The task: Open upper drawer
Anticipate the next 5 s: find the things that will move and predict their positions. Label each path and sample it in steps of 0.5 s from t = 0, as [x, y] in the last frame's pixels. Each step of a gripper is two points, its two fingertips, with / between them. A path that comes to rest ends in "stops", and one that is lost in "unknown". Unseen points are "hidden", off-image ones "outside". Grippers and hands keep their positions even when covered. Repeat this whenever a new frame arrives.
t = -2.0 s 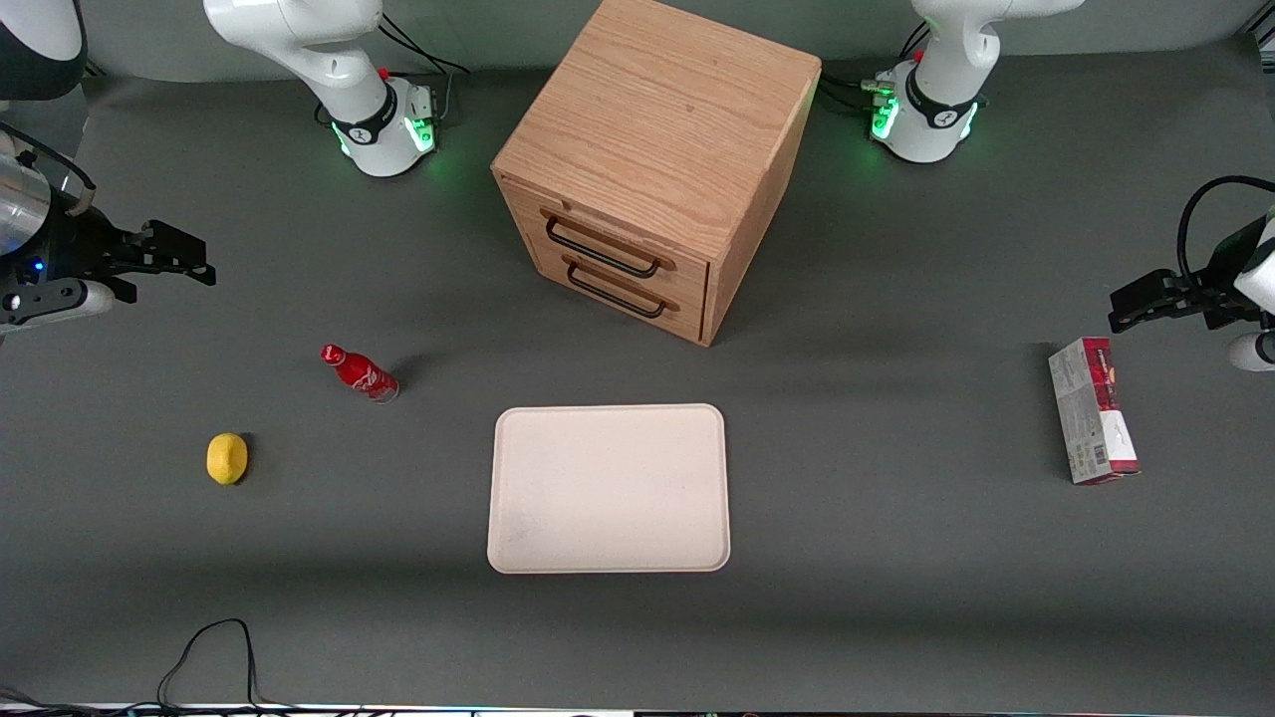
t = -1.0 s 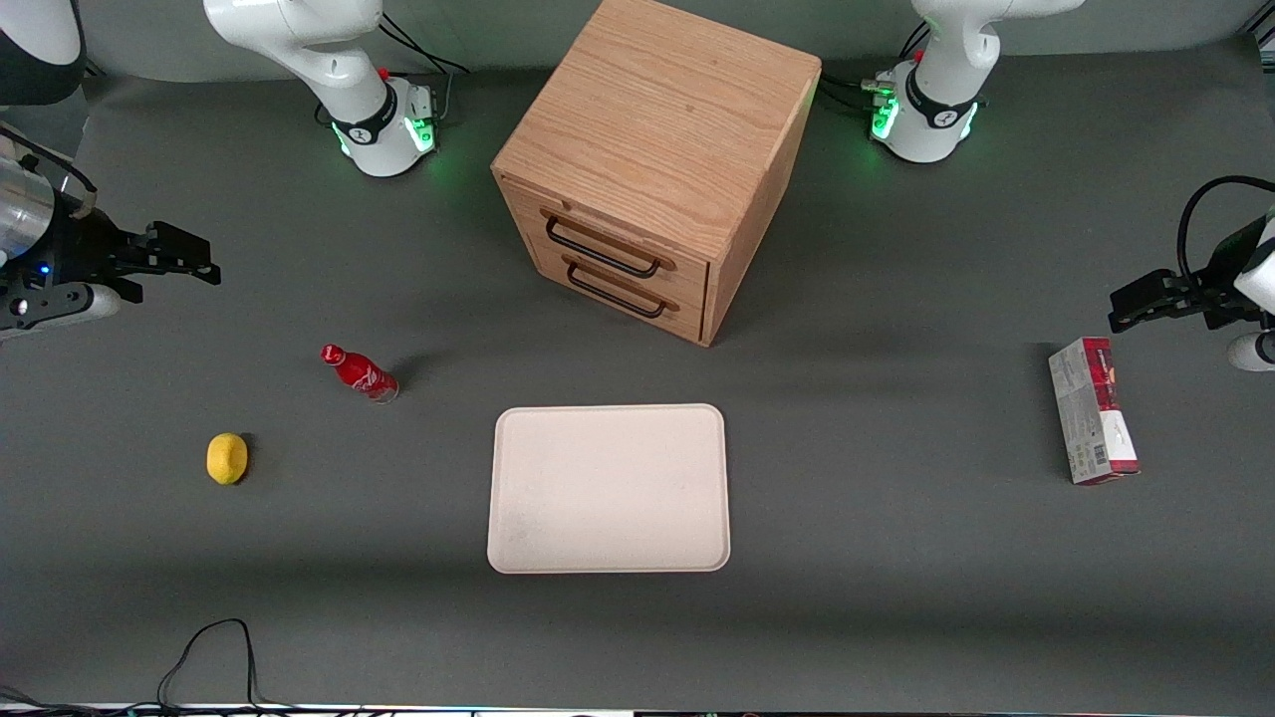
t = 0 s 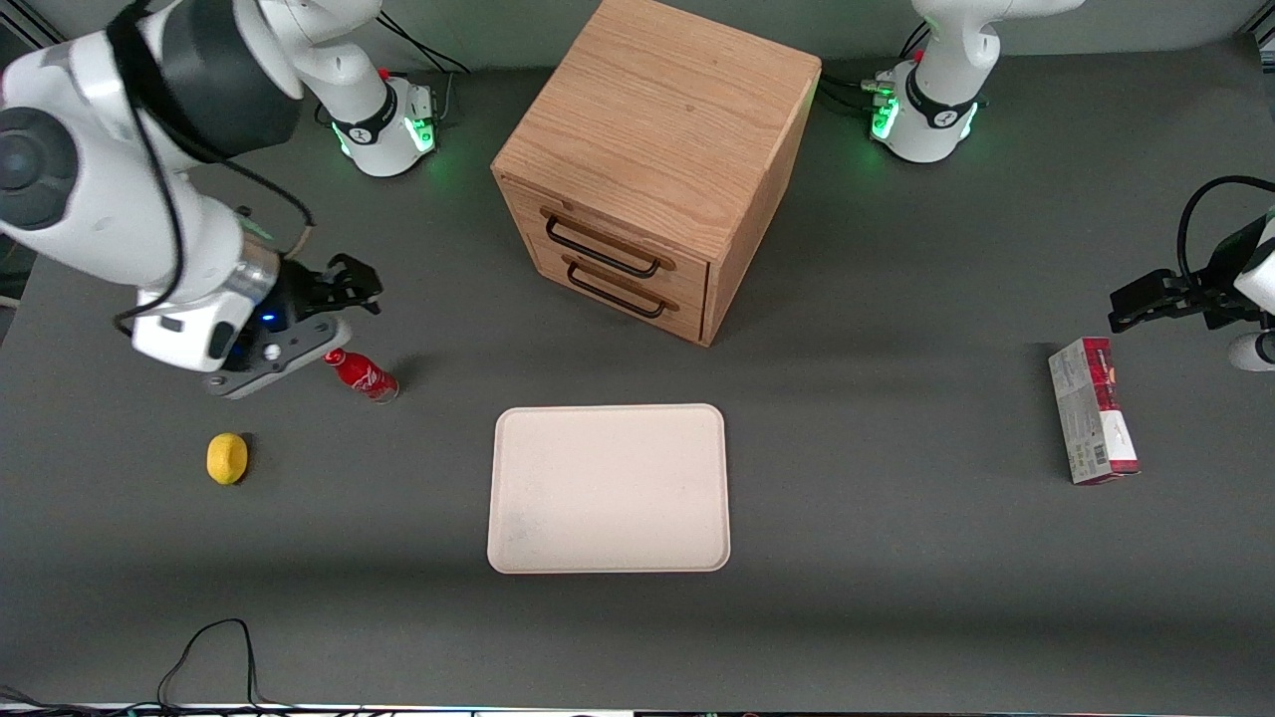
wooden upper drawer with black handle: [643, 177] [643, 177] [643, 177] [643, 177] [643, 177] [643, 177] [643, 177] [643, 178] [638, 187] [633, 196] [626, 208]
gripper: [305, 344]/[373, 308] [411, 340]/[470, 295] [502, 335]/[545, 280] [554, 326]/[588, 268] [570, 314]/[601, 256] [575, 309]/[604, 253] [581, 310]/[608, 254] [579, 314]/[603, 258] [571, 324]/[596, 269] [559, 333]/[587, 277] [552, 344]/[581, 288]

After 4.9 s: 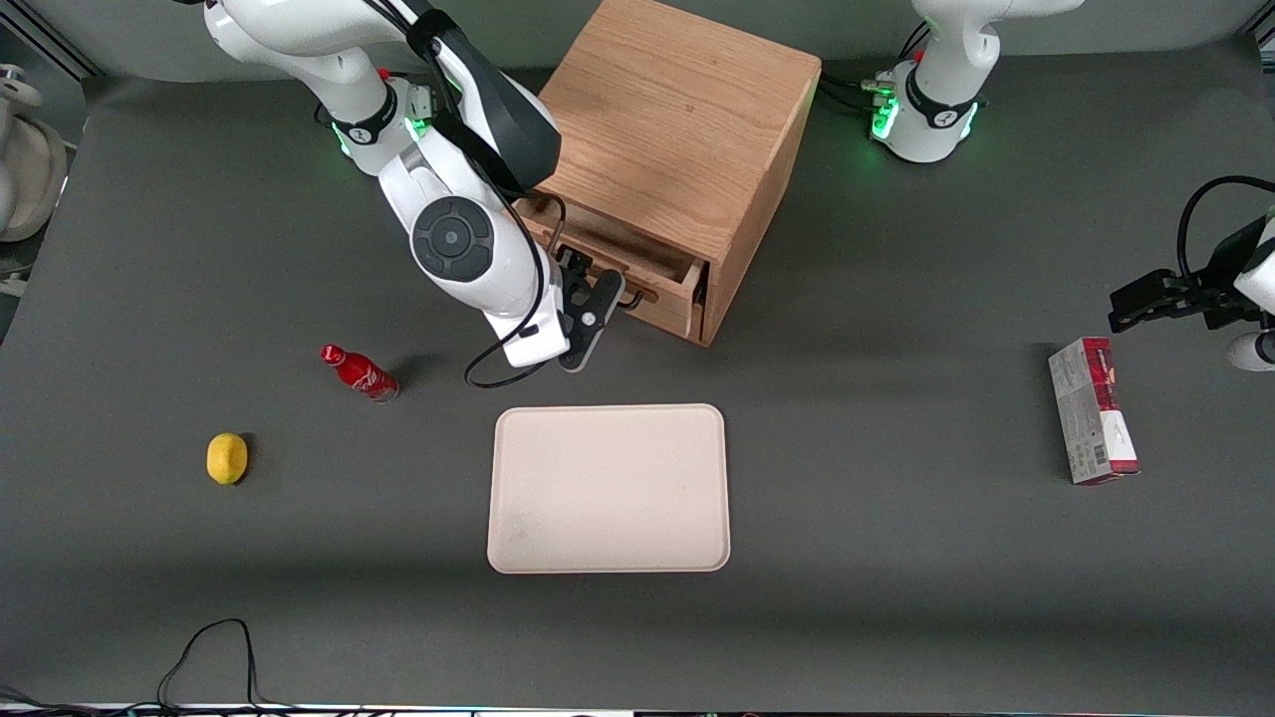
wooden upper drawer with black handle: [628, 205] [622, 217] [616, 227] [611, 236] [605, 246] [596, 261] [589, 271] [580, 284] [574, 294] [570, 303] [567, 309]
gripper: [553, 342]/[582, 286] [551, 357]/[582, 302] [549, 369]/[579, 314] [535, 383]/[567, 329] [529, 396]/[562, 342] [517, 412]/[552, 359] [509, 424]/[545, 371] [493, 436]/[531, 384] [486, 445]/[525, 395] [468, 455]/[509, 405] [462, 462]/[503, 412]

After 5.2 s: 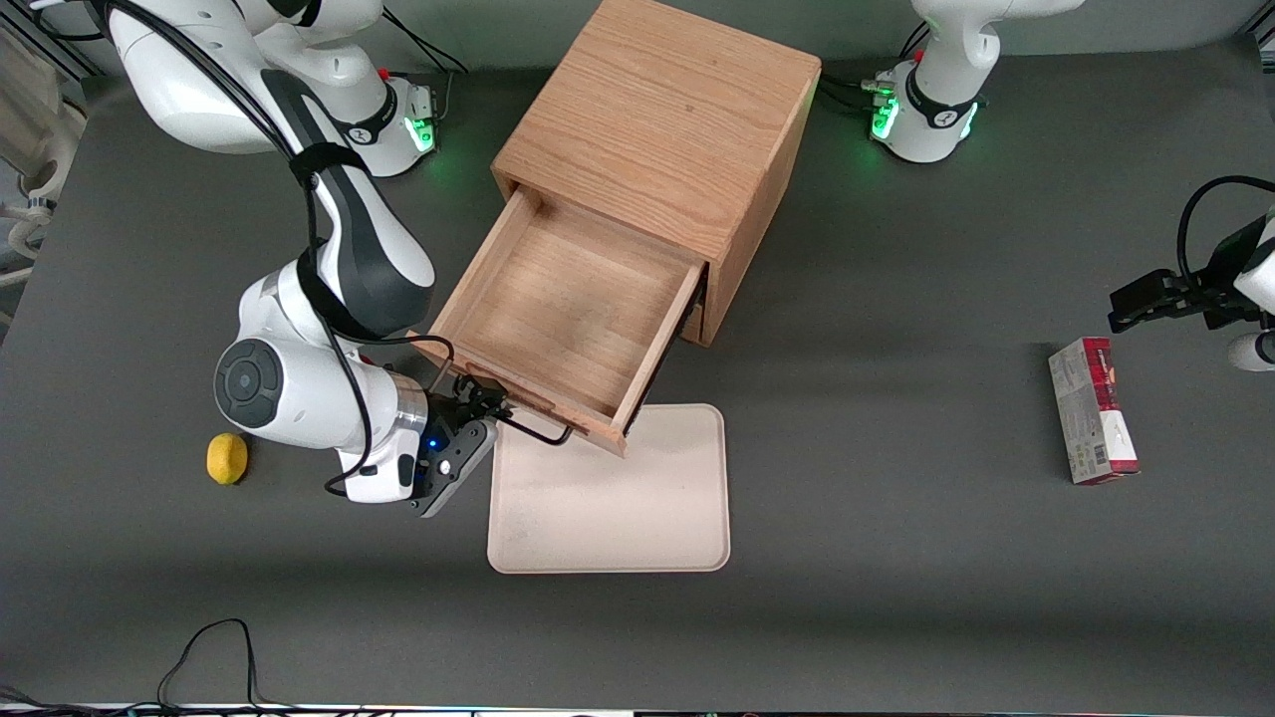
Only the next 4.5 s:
gripper: [464, 464]/[506, 414] [466, 474]/[509, 424] [460, 482]/[502, 433] [460, 482]/[502, 433] [460, 480]/[503, 431] [452, 485]/[496, 435] [443, 479]/[486, 429] [351, 442]/[399, 390] [238, 351]/[303, 325] [228, 290]/[294, 277]

